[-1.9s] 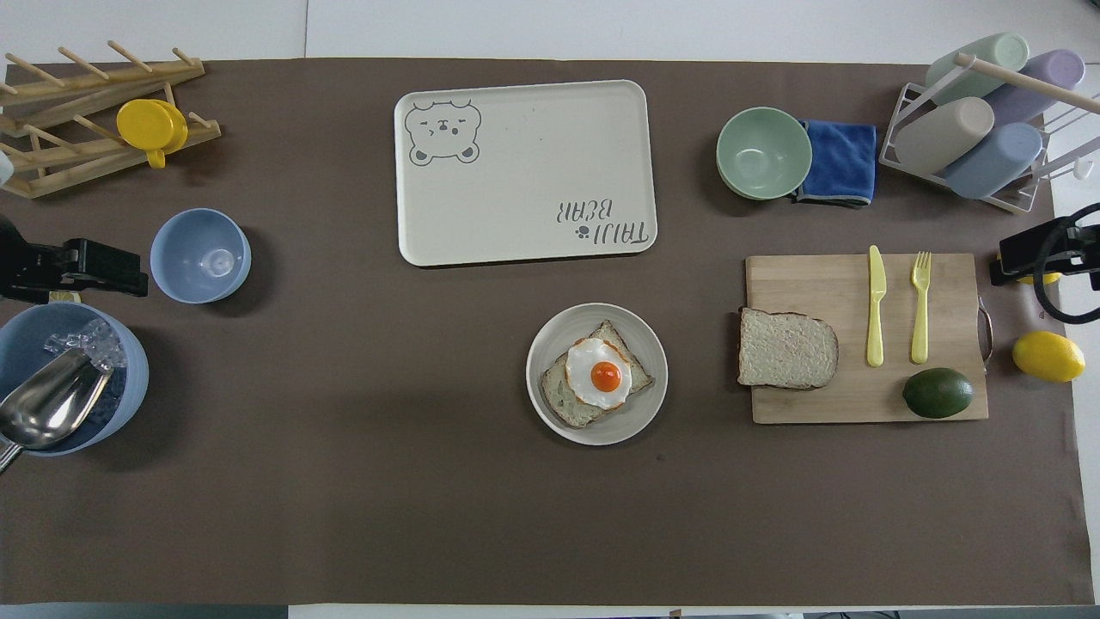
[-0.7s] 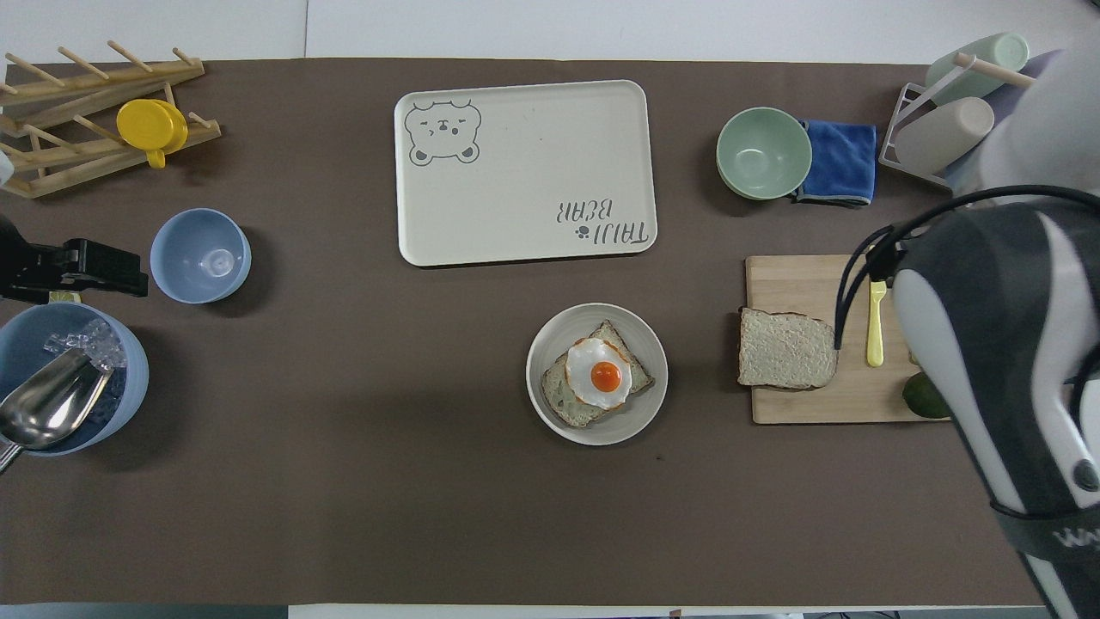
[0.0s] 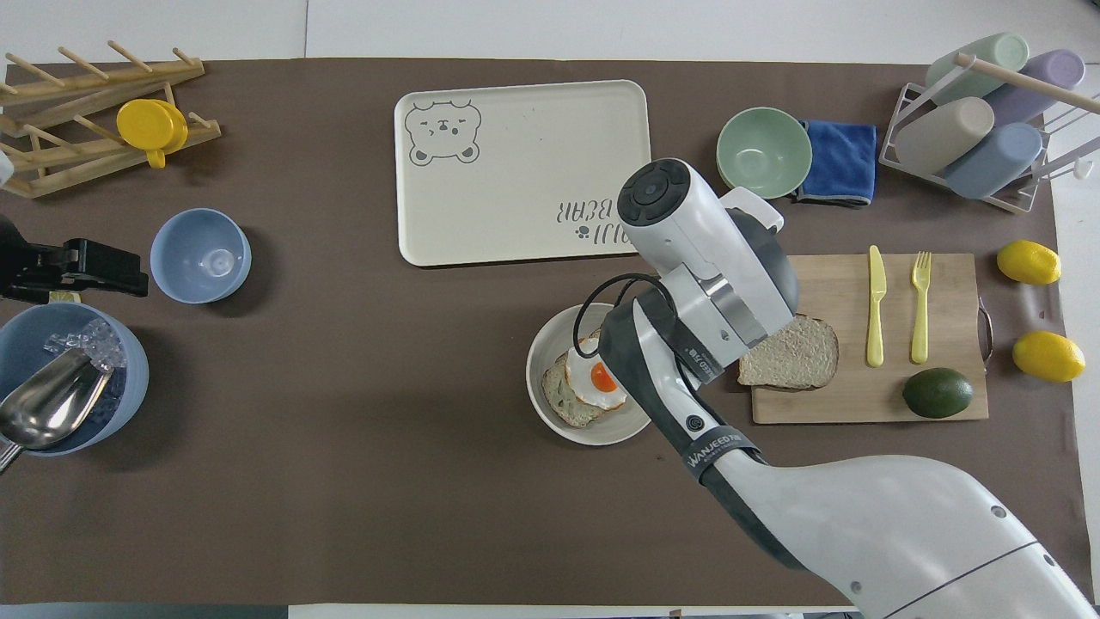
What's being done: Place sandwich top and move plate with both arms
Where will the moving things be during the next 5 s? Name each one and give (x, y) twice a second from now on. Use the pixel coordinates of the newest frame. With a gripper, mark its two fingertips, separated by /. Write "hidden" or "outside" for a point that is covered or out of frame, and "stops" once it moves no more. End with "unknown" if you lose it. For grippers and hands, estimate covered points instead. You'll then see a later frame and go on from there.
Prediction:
plain bread slice: (787, 349) (787, 349) (787, 349) (787, 349) (787, 349) hidden hidden (599, 358) (605, 361) (614, 365) (614, 365)
robot's left gripper: (136, 283)/(42, 291) (136, 284)/(42, 292) (136, 284)/(42, 292) (136, 284)/(42, 292) (136, 284)/(42, 292) (136, 284)/(42, 292) (135, 284)/(41, 292) (124, 285)/(30, 295) (136, 286)/(45, 298) (186, 291)/(112, 308) (257, 303)/(197, 319)
robot's right gripper: (773, 308)/(708, 311) (778, 346)/(715, 346) (780, 357)/(718, 357) (781, 359)/(731, 359) (772, 357)/(750, 357) (750, 348)/(742, 349) (622, 370)/(615, 372) (615, 372)/(608, 374) (587, 377)/(580, 378) (606, 377)/(564, 380) (632, 332)/(569, 329)

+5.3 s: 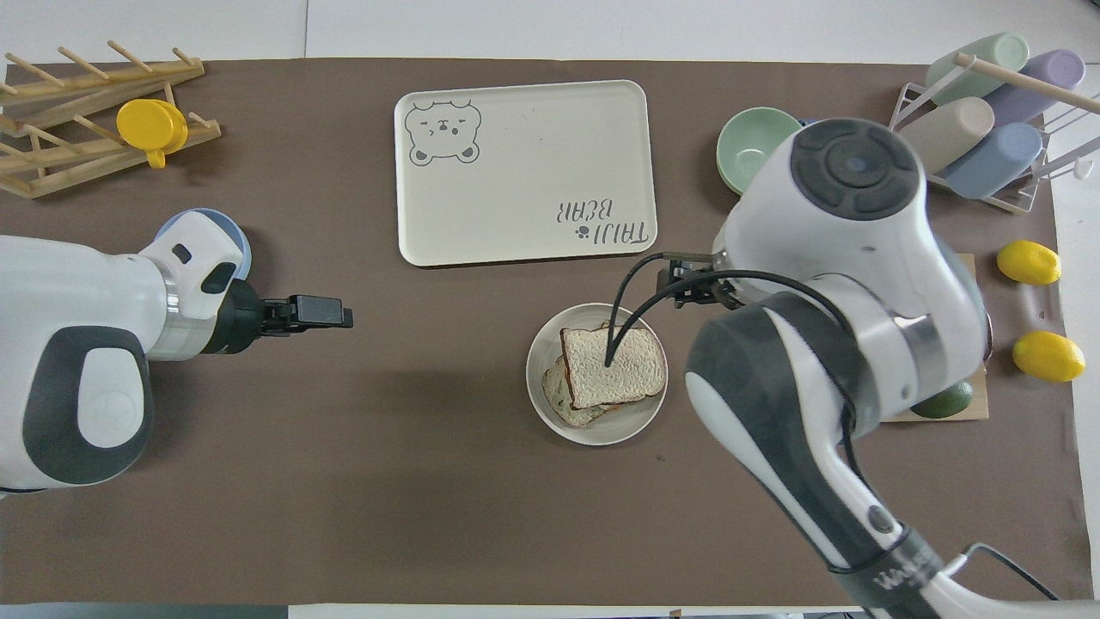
plain bread slice: (614, 365) (614, 365) (614, 365) (614, 365) (614, 365) (610, 365) (607, 359) (597, 329) (564, 253) (530, 184) (524, 148)
round white plate: (596, 373) (596, 373) (596, 373) (596, 373) (596, 373) (594, 373) (592, 369) (583, 341) (551, 270) (519, 203) (514, 165)
bread slice with fried egg: (596, 375) (596, 375) (596, 375) (596, 375) (596, 375) (594, 375) (592, 370) (583, 343) (550, 274) (518, 208) (514, 170)
robot's left gripper: (345, 314)/(287, 323) (487, 322)/(429, 330) (529, 349)/(473, 354) (534, 353)/(489, 356) (543, 364)/(509, 366) (532, 365)/(523, 365) (530, 365)/(528, 365) (524, 354)/(522, 354) (483, 270)/(480, 271) (439, 191)/(437, 192) (445, 175)/(443, 175)
robot's right gripper: (759, 307)/(682, 297) (936, 317)/(847, 312) (981, 313)/(893, 317) (1023, 301)/(935, 297) (1059, 286)/(968, 285) (1057, 285)/(966, 280) (1062, 286)/(970, 280) (1060, 286)/(968, 281) (1059, 285)/(967, 279) stops

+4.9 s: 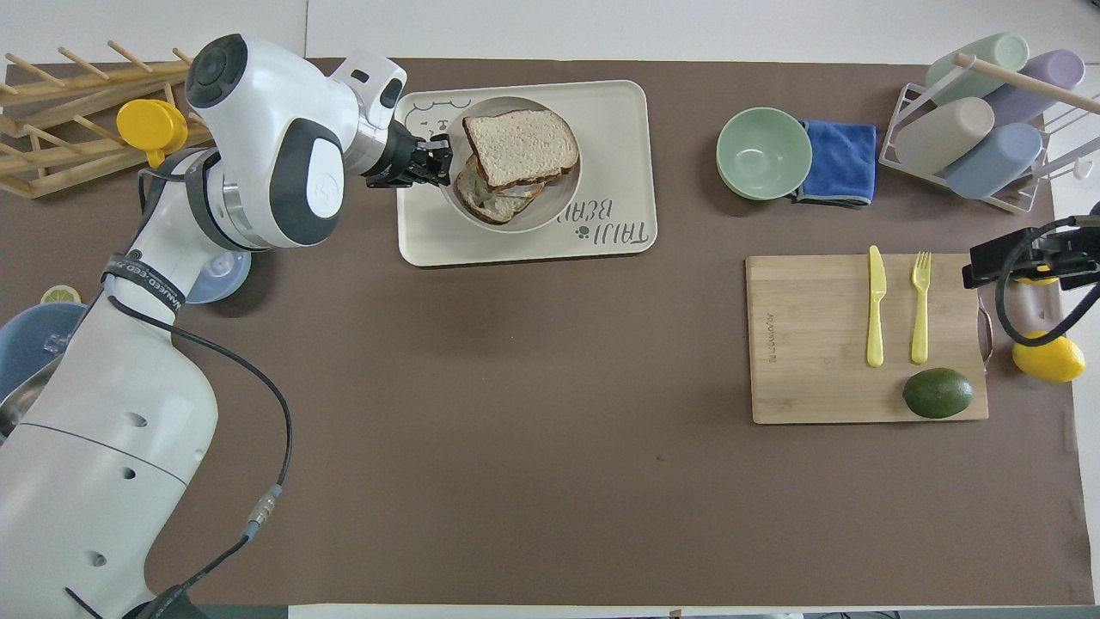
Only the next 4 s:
plain bread slice: (521, 146) (540, 158) (546, 163) (553, 171) stops
round white plate: (511, 163) (528, 171) (534, 178) (541, 186) stops
bread slice with fried egg: (511, 168) (528, 177) (534, 182) (543, 189) stops
robot's left gripper: (444, 175)/(442, 175) (462, 175)/(460, 176) (475, 188)/(473, 189) (488, 191)/(449, 199) (452, 174)/(396, 187) (311, 168)/(246, 186) (158, 208)/(71, 225) (134, 278)/(38, 292) (156, 270)/(64, 277)

